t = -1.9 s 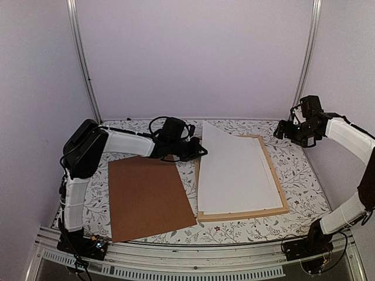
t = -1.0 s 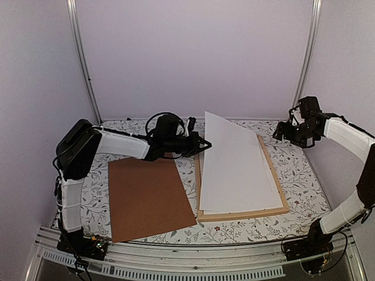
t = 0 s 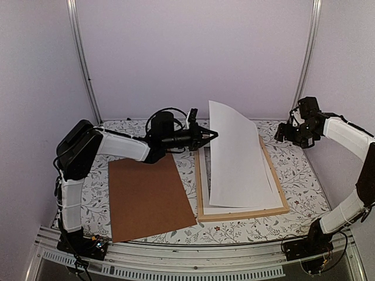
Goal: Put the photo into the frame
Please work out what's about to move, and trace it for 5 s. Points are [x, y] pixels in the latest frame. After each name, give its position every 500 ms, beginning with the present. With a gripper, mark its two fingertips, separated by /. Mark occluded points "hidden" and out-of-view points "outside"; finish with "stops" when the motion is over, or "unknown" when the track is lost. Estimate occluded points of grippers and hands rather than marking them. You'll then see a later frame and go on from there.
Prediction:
white photo sheet: [238, 159] [237, 163] [236, 167] [234, 170] [235, 169] [235, 168] [239, 162] [237, 150] [246, 141] [254, 145] [250, 166]
robot's left gripper: [217, 135]/[217, 135] [220, 137]/[220, 137] [219, 143]/[220, 143] [213, 149]/[217, 147] [211, 152]/[212, 151] [216, 150]/[216, 150] [221, 141]/[221, 141] [227, 123]/[227, 123] [238, 114]/[238, 114] [238, 125]/[238, 125] [226, 149]/[226, 149]
robot's right gripper: [276, 137]/[293, 142] [277, 136]/[295, 141] [278, 136]/[296, 141] [277, 136]/[295, 141] [277, 136]/[294, 141] [277, 136]/[294, 141] [277, 136]/[294, 141] [277, 137]/[295, 142] [286, 135]/[303, 141] [289, 132]/[307, 139] [289, 132]/[306, 139]

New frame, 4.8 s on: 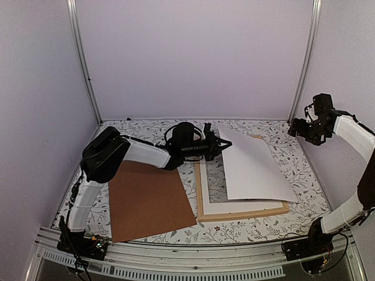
white photo sheet: [253, 165] [246, 167] [241, 169] [240, 170] [238, 171] [237, 172] stops
robot's left gripper: [230, 143]/[230, 143] [220, 152]/[220, 152] [214, 153]/[214, 153] [213, 153]/[213, 153] [211, 155]/[211, 155] [210, 156]/[210, 156] [210, 157]/[210, 157] [211, 158]/[211, 158] [210, 159]/[213, 157] [207, 163]/[214, 158] [205, 163]/[214, 158]

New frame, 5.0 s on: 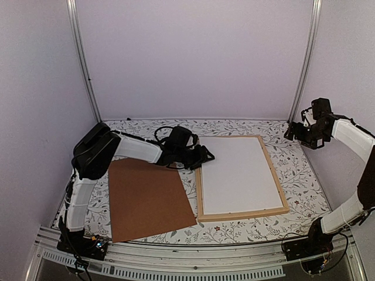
robot's left gripper: [205, 163]/[214, 158] [201, 158]/[210, 153] [191, 155]/[201, 152] [186, 155]/[198, 153] [184, 155]/[196, 154] [182, 154]/[194, 154] [180, 154]/[193, 154] [178, 155]/[194, 155] [157, 155]/[177, 154] [116, 169]/[135, 163] [105, 181]/[122, 172]
robot's right gripper: [285, 136]/[302, 143] [283, 138]/[299, 145] [274, 144]/[290, 151] [261, 154]/[276, 159] [232, 150]/[246, 152] [223, 156]/[237, 156] [224, 156]/[239, 156] [224, 151]/[240, 152] [242, 148]/[261, 149] [199, 157]/[217, 154] [166, 184]/[184, 178]

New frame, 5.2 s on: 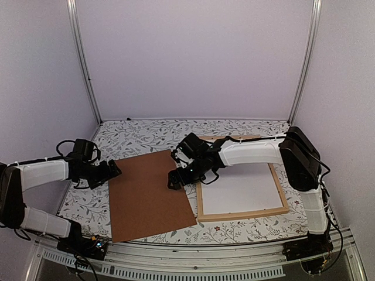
brown backing board: [146, 192] [146, 192] [146, 192] [149, 192] [151, 192] [152, 188] [151, 182] [152, 176] [154, 169] [151, 169] [148, 171]
robot's left gripper: [104, 181]/[121, 172] [102, 187]/[119, 178] [105, 189]/[119, 180] [111, 188]/[123, 179] [113, 188]/[122, 178] [114, 180]/[122, 171] [114, 165]/[121, 157] [116, 151]/[120, 145] [125, 137]/[128, 132] [132, 134]/[137, 129] [130, 141]/[141, 133]
robot's right gripper: [170, 186]/[188, 181] [174, 185]/[192, 180] [175, 182]/[193, 177] [167, 182]/[185, 179] [168, 180]/[185, 179] [170, 179]/[187, 178] [171, 178]/[188, 178] [170, 175]/[186, 177] [169, 170]/[181, 176] [168, 173]/[178, 179] [168, 176]/[177, 183]

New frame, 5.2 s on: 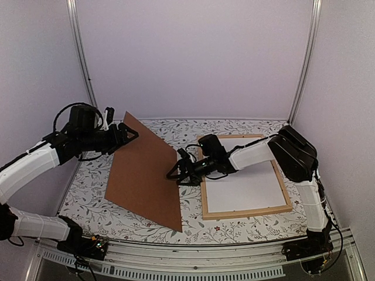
white photo sheet: [240, 172] [240, 172] [240, 172] [241, 172] [242, 172] [242, 172] [242, 172] [240, 172] [227, 173] [209, 174] [209, 174]
wooden picture frame: [239, 173] [239, 173] [239, 173] [240, 172] [242, 172] [242, 172] [242, 172] [240, 172] [227, 173] [209, 175] [209, 175]
brown backing board: [146, 172] [146, 173] [146, 173] [144, 172] [137, 165] [137, 151] [144, 145] [147, 145] [149, 147] [156, 149] [180, 151]
robot's left gripper: [127, 143]/[138, 135] [125, 145]/[134, 141] [125, 147]/[130, 144] [126, 144]/[127, 143] [117, 136]/[118, 136] [115, 120]/[115, 120] [118, 118]/[118, 118] [118, 117]/[119, 117] [119, 122]/[119, 122] [126, 126]/[126, 126] [154, 126]/[154, 125]
robot's right gripper: [168, 178]/[177, 184] [168, 178]/[178, 185] [168, 179]/[178, 186] [170, 180]/[181, 185] [195, 147]/[206, 153] [258, 141]/[274, 149] [266, 156]/[282, 163] [264, 161]/[279, 167] [251, 167]/[266, 172] [236, 167]/[252, 172] [255, 151]/[271, 158]

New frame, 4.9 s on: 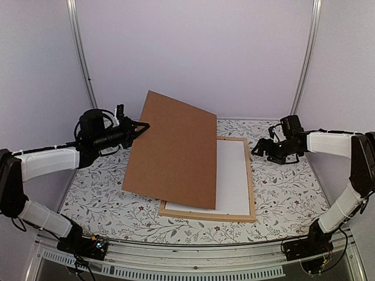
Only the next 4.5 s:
brown backing board: [175, 150] [201, 156] [208, 162] [209, 163] [210, 163] stops
robot's left gripper: [148, 126]/[148, 126] [175, 130]/[176, 130] [184, 138]/[184, 138] [185, 140]/[185, 140] [186, 144]/[186, 144] stops
robot's right gripper: [252, 152]/[267, 159] [258, 153]/[274, 158] stops

